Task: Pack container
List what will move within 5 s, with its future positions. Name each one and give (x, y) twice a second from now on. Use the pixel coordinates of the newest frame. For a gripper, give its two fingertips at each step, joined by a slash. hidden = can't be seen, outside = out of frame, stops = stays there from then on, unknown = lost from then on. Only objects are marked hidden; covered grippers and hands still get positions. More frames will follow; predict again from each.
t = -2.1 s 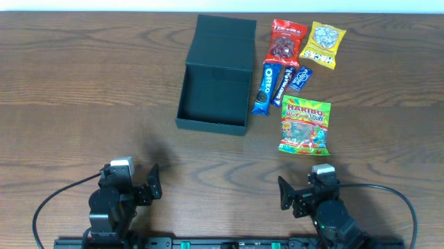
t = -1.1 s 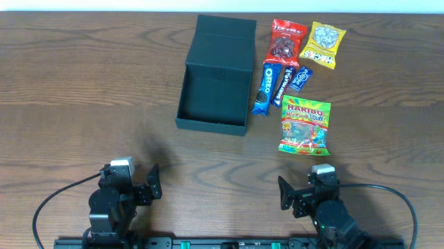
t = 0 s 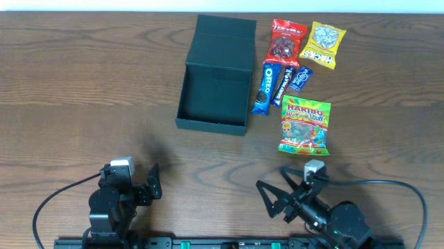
green Haribo candy bag: (305, 125) (305, 125) (305, 126) (305, 127) (299, 115) (266, 72) (213, 83) (211, 92) (213, 99) (218, 102) (218, 102)
right gripper: (257, 181)/(282, 168) (276, 157)/(290, 131) (288, 141)/(293, 113) (292, 135)/(296, 118) (289, 122)/(292, 112) (263, 90)/(266, 79) (205, 98)/(207, 88) (195, 103)/(198, 92) (206, 109)/(208, 93) (222, 114)/(223, 96) (234, 105)/(235, 86)

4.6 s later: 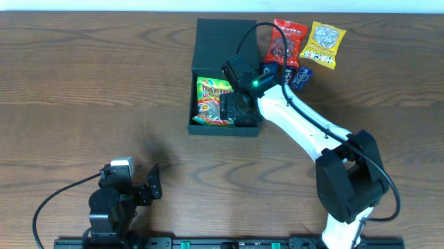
blue Oreo pack: (268, 89) (268, 89) (268, 89) (268, 89) (268, 89) (268, 86) (271, 72) (253, 84) (244, 101) stops
left gripper: (106, 165)/(157, 164) (108, 164)/(159, 162) (110, 162)/(160, 161) (117, 157)/(163, 159) (135, 145)/(170, 158) stops
right gripper: (222, 115)/(223, 96) (236, 103)/(237, 84) (250, 92)/(251, 72) (261, 83)/(262, 64) (260, 82)/(264, 70) (262, 80)/(269, 78) (264, 63)/(273, 64) (245, 74)/(256, 75) (232, 80)/(249, 81) (246, 54)/(268, 56) (267, 39)/(284, 41)

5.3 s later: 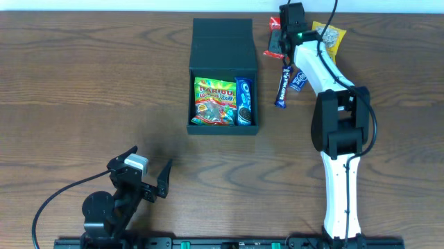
red candy bag: (283, 39) (288, 14) (286, 35) (220, 91) (216, 100) (216, 99) (210, 102) stops
left gripper: (137, 146)/(172, 159) (137, 146)/(172, 159) (137, 146)/(172, 159) (137, 146)/(172, 159) (137, 146)/(172, 159) (137, 146)/(172, 159) (137, 146)/(172, 159) (137, 147)/(173, 160) (135, 141)/(172, 155) (142, 129)/(176, 146) (145, 123)/(179, 142)
right gripper: (272, 46)/(282, 46) (277, 19)/(287, 20) (280, 45)/(289, 45) (214, 97)/(222, 94) (206, 104)/(216, 100) (216, 102)/(230, 98) (212, 113)/(222, 108) (219, 96)/(232, 92) (300, 59)/(318, 64) (312, 49)/(330, 56) (311, 51)/(323, 55)

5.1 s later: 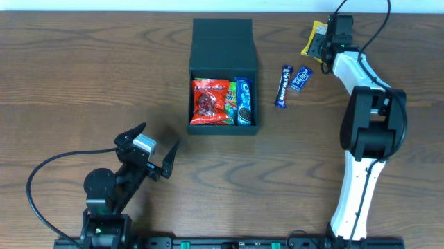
yellow Hacks candy bag: (321, 43) (326, 45) (319, 30) (256, 51) (214, 91) (212, 100) (205, 102) stops
left gripper: (145, 122)/(179, 141) (145, 122)/(179, 141) (145, 122)/(179, 141) (145, 122)/(179, 141) (145, 122)/(179, 141) (145, 122)/(179, 141) (145, 122)/(179, 141) (149, 122)/(182, 142) (182, 92)/(208, 112) (199, 83)/(221, 97) (201, 85)/(220, 98)
right gripper: (311, 52)/(322, 55) (314, 47)/(326, 51) (306, 30)/(319, 33) (245, 51)/(257, 51) (201, 96)/(213, 92) (202, 110)/(213, 106) (196, 114)/(210, 109) (242, 65)/(259, 65) (297, 55)/(317, 59) (313, 58)/(334, 63) (311, 62)/(333, 67)

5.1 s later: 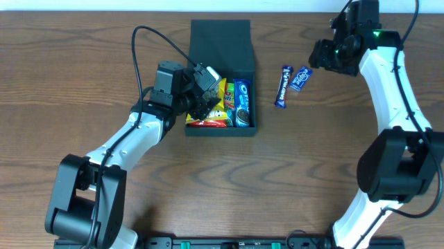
dark blue Dairy Milk bar: (284, 86) (284, 86) (284, 86) (284, 86) (284, 82) (270, 75) (247, 95) (246, 101) stops
left gripper: (202, 86)/(220, 99) (198, 98)/(209, 107) (200, 103)/(207, 110) (201, 106)/(205, 111) (201, 106)/(205, 111) (201, 106)/(205, 111) (201, 106)/(205, 111) (201, 106)/(205, 111) (201, 106)/(205, 111) (201, 106)/(206, 111) (201, 99)/(207, 105)
right gripper: (311, 63)/(332, 68) (290, 71)/(311, 75) (280, 81)/(299, 84) (276, 86)/(291, 89) (279, 83)/(289, 85) (266, 76)/(275, 76) (243, 94)/(252, 93) (260, 85)/(276, 89) (286, 69)/(311, 79) (286, 76)/(308, 84) (289, 74)/(303, 78)

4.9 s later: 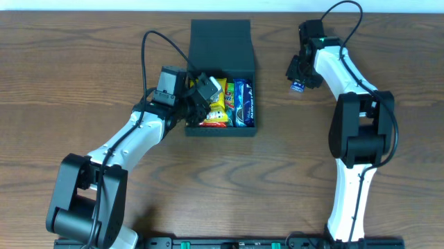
dark green box with hinged lid: (221, 79) (221, 79) (221, 79) (221, 79) (221, 79) (221, 79) (221, 78) (221, 87) (221, 97) (221, 104) (221, 104)
small blue Eclipse mint pack: (300, 79) (286, 63) (234, 95) (232, 109) (232, 109) (232, 109) (232, 109) hidden hidden hidden hidden
left gripper: (202, 103)/(207, 109) (198, 85)/(203, 90) (192, 82)/(196, 86) (184, 81)/(189, 85) (165, 69)/(168, 75) (180, 58)/(181, 61) (187, 54)/(187, 57) (187, 51)/(187, 54) (186, 48)/(186, 51) (182, 62)/(182, 66) (174, 103)/(174, 107)
right gripper: (292, 77)/(305, 82) (279, 61)/(293, 63) (226, 85)/(242, 84) (232, 78)/(255, 78) (269, 48)/(282, 51) (263, 59)/(267, 62) (256, 60)/(258, 63) (259, 54)/(261, 58) (266, 48)/(267, 51) (274, 48)/(275, 52) (286, 59)/(286, 63)

